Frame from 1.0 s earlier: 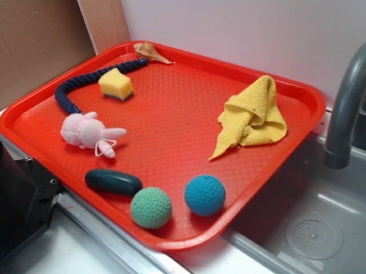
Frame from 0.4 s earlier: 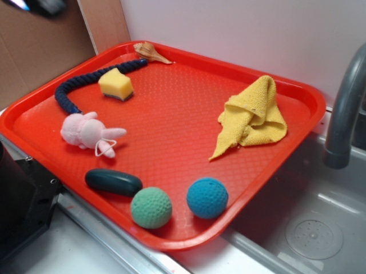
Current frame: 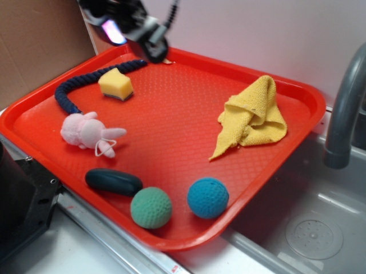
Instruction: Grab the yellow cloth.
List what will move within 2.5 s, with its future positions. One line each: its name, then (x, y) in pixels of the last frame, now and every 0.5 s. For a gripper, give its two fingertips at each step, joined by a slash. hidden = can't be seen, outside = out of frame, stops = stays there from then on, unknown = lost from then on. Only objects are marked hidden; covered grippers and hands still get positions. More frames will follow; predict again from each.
yellow cloth: (252, 116) (252, 116) (246, 117) (231, 117) (215, 116) (118, 57)
robot's right gripper: (125, 44)/(155, 55) (213, 73)/(235, 96) (256, 100)/(269, 125) (263, 110)/(271, 130) (221, 101)/(227, 111) (123, 39)/(132, 41)

